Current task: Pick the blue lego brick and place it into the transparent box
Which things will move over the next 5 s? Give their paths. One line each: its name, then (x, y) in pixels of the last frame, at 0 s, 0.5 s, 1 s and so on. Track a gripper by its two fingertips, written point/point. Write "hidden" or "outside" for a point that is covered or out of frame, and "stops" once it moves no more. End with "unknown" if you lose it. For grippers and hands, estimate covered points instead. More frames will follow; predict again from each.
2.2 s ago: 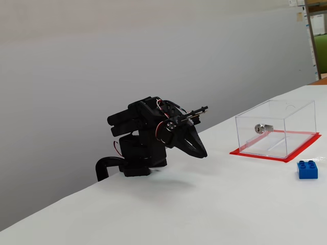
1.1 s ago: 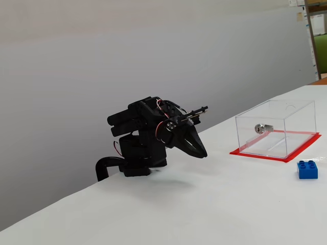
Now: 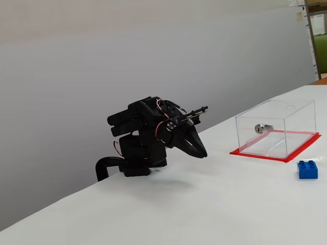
black robot gripper: (203, 157)/(206, 156) (203, 157)/(206, 156) (203, 157)/(206, 156) (203, 157)/(206, 156) (203, 157)/(206, 156) (203, 157)/(206, 156) (201, 161)/(205, 160) (203, 152)/(207, 151) (210, 133)/(214, 131) (231, 120)/(235, 119) (247, 125)/(256, 120)

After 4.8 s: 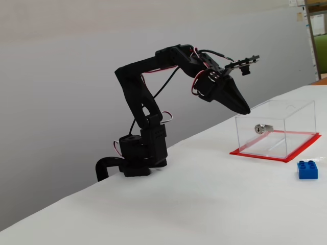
blue lego brick: (307, 170) (307, 170) (307, 170) (307, 170) (307, 170) (307, 170) (307, 170) (307, 169) (307, 168) (312, 163) (317, 126)
black robot gripper: (246, 114)/(249, 112) (248, 142)/(266, 133) (267, 145)/(283, 135) (284, 155)/(294, 145) (296, 165)/(302, 154) (299, 173)/(305, 162) (304, 178)/(309, 165) (309, 175)/(309, 165) (309, 176)/(309, 166) (313, 170)/(313, 161) (319, 132)/(317, 124)

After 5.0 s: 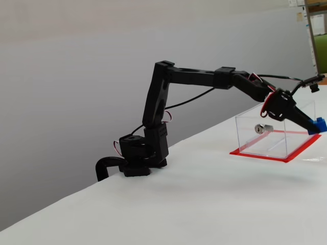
blue lego brick: (317, 126) (293, 69) (261, 45) (261, 43) (270, 75) (273, 79) (280, 104) (290, 140) stops
black robot gripper: (319, 132)/(317, 124) (295, 72)/(293, 68) (263, 46)/(261, 44) (264, 45)/(260, 43) (275, 77)/(269, 75) (279, 81)/(272, 79) (280, 81)/(272, 80) (279, 78)/(271, 79) (273, 73)/(269, 73) (263, 72)/(261, 72) (246, 80)/(246, 79)

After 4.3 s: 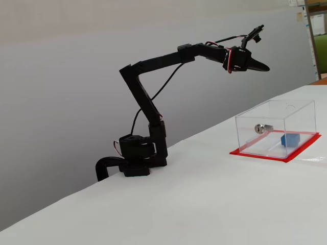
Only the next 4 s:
black robot gripper: (269, 69)/(268, 69) (253, 77)/(252, 76) (237, 84)/(236, 84) (220, 92)/(220, 91) (217, 124)/(219, 123) (212, 134)/(215, 133) (208, 142)/(212, 140) (205, 150)/(209, 149) (203, 157)/(206, 156)

